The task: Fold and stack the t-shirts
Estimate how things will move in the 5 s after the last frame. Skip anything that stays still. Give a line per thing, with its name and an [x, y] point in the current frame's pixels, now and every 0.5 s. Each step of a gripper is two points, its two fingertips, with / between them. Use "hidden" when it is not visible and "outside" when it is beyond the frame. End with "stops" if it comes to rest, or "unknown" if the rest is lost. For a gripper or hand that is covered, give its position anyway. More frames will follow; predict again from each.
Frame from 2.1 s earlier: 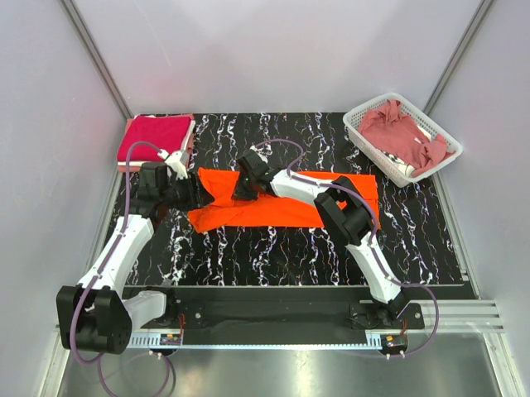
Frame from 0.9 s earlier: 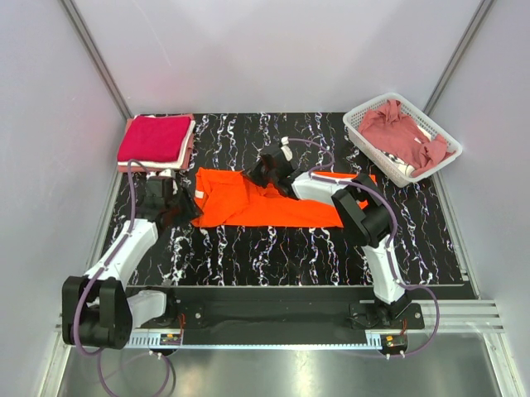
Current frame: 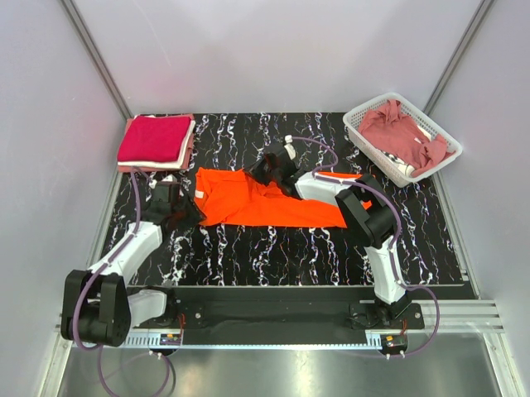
robot's left gripper: [198, 221]/[205, 217] [201, 226]/[206, 223] [194, 217]/[199, 215] [189, 215]/[194, 212] [187, 218]/[193, 215] [203, 174]/[212, 173] [227, 170]/[234, 172] [238, 160]/[245, 163] [240, 159]/[247, 162] [239, 162]/[247, 165] [240, 164]/[247, 167]
robot's right gripper: [246, 171]/[246, 171] [250, 171]/[250, 171] [248, 171]/[248, 171] [246, 169]/[246, 169] [243, 165]/[244, 166] [257, 166]/[261, 167] [257, 179]/[261, 179] [261, 187]/[264, 188] [261, 184]/[264, 185] [263, 179]/[267, 180] [264, 178]/[267, 178]

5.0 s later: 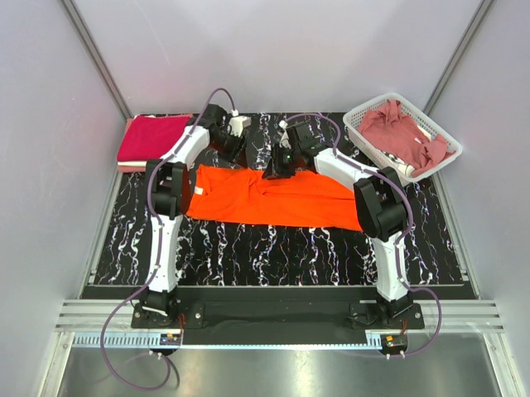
robot's left gripper: [240, 164]/[247, 167] [244, 166]/[244, 166] [238, 159]/[238, 159] [230, 164]/[230, 164] [229, 163]/[229, 163] [228, 163]/[228, 163] [226, 163]/[226, 163] [228, 155]/[228, 155] [230, 163]/[230, 163] [225, 168]/[225, 168] [220, 177]/[220, 177]
robot's right gripper: [264, 178]/[267, 178] [266, 176]/[269, 176] [262, 169]/[266, 170] [255, 177]/[260, 178] [251, 180]/[255, 181] [254, 182]/[255, 182] [261, 178]/[261, 178] [268, 177]/[268, 177] [270, 174]/[270, 174] [267, 180]/[267, 180] [258, 188]/[258, 188]

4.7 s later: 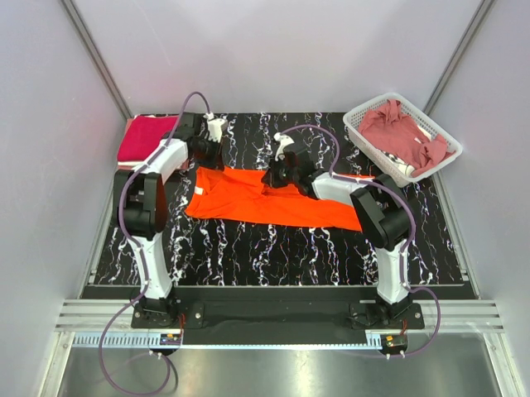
orange t-shirt: [283, 198] [283, 198] [283, 198] [283, 198] [283, 198] [283, 198] [283, 198] [283, 193] [289, 180] stops
robot's left gripper: [223, 169]/[223, 169] [213, 180]/[216, 181] [222, 177]/[225, 177] [229, 178]/[232, 178] [227, 189]/[230, 189] [223, 198]/[226, 198] [217, 192]/[221, 192] [216, 183]/[219, 183] [233, 148]/[237, 148] [250, 124]/[255, 123] [329, 199]/[334, 201]
robot's right gripper: [263, 181]/[263, 181] [254, 198]/[256, 197] [254, 191]/[255, 191] [247, 202]/[248, 202] [249, 204]/[250, 204] [253, 202]/[254, 201] [255, 203]/[256, 203] [261, 192]/[263, 191] [287, 162]/[290, 162] [305, 172]/[308, 172] [347, 203]/[351, 203]

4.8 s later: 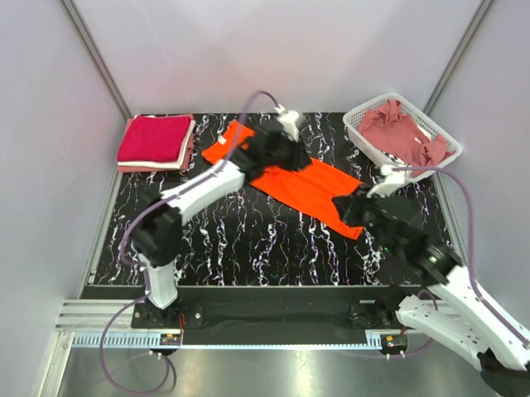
orange t-shirt: [289, 177] [289, 183] [288, 189] [285, 199] [284, 205] [289, 201] [295, 198] [296, 197] [297, 196] [295, 196] [289, 196]
robot's left gripper: [305, 160]/[310, 161] [337, 219]/[342, 220] [325, 238]/[329, 240] [284, 242]/[290, 245] [244, 173]/[248, 172] [244, 166]/[249, 166] [264, 153]/[269, 153] [271, 153]/[278, 152] [287, 201]/[294, 202] [272, 245]/[278, 247] [254, 238]/[261, 240]
robot's right gripper: [333, 198]/[336, 198] [355, 210]/[359, 211] [349, 211]/[353, 212] [343, 208]/[347, 208] [337, 206]/[341, 206] [334, 204]/[338, 205] [330, 198]/[334, 198] [328, 198]/[333, 198] [325, 221]/[329, 222] [321, 244]/[326, 245] [319, 258]/[323, 259]

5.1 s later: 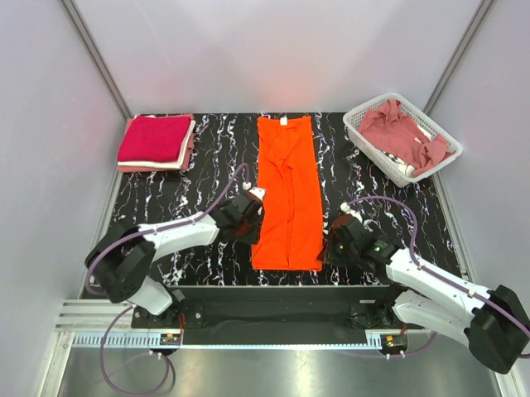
orange t-shirt: [288, 196] [288, 197] [287, 198] [287, 198] [287, 198] [287, 198] [287, 200] [286, 201] [286, 193] [286, 180] [286, 170]
robot's left gripper: [252, 236]/[259, 238] [260, 254]/[267, 256] [260, 265]/[266, 267] [249, 264]/[258, 267] [248, 269]/[259, 271] [252, 269]/[260, 271] [254, 272]/[254, 272] [253, 275]/[253, 275] [260, 238]/[260, 238] [265, 184]/[265, 184] [259, 165]/[259, 165]
robot's right gripper: [318, 258]/[321, 259] [316, 265]/[318, 266] [316, 269]/[318, 270] [317, 264]/[325, 266] [319, 266]/[329, 270] [317, 268]/[323, 270] [319, 269]/[319, 269] [320, 270]/[320, 270] [308, 241]/[308, 241] [306, 192]/[306, 192] [311, 164]/[311, 164]

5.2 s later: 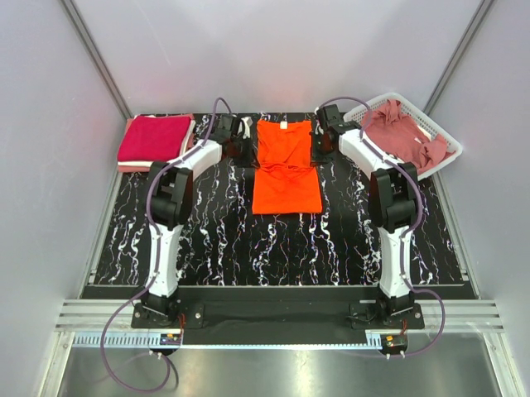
orange t-shirt: [286, 169] [286, 169] [286, 169] [286, 169] [286, 169] [281, 187] [280, 197] stops
robot's left gripper: [259, 166]/[259, 166] [254, 163]/[258, 163] [255, 192]/[261, 192] [250, 209]/[259, 210] [257, 210]/[257, 210] [251, 227]/[251, 227] [236, 239]/[241, 239] [262, 207]/[267, 207] [251, 192]/[256, 192] [244, 189]/[250, 189] [232, 242]/[241, 242]
robot's right gripper: [312, 165]/[312, 165] [312, 162]/[315, 162] [318, 184]/[323, 185] [316, 205]/[322, 206] [318, 209]/[320, 210] [321, 227]/[321, 227] [316, 243]/[320, 244] [304, 208]/[304, 208] [305, 200]/[305, 200] [306, 194]/[311, 195] [317, 226]/[330, 231]

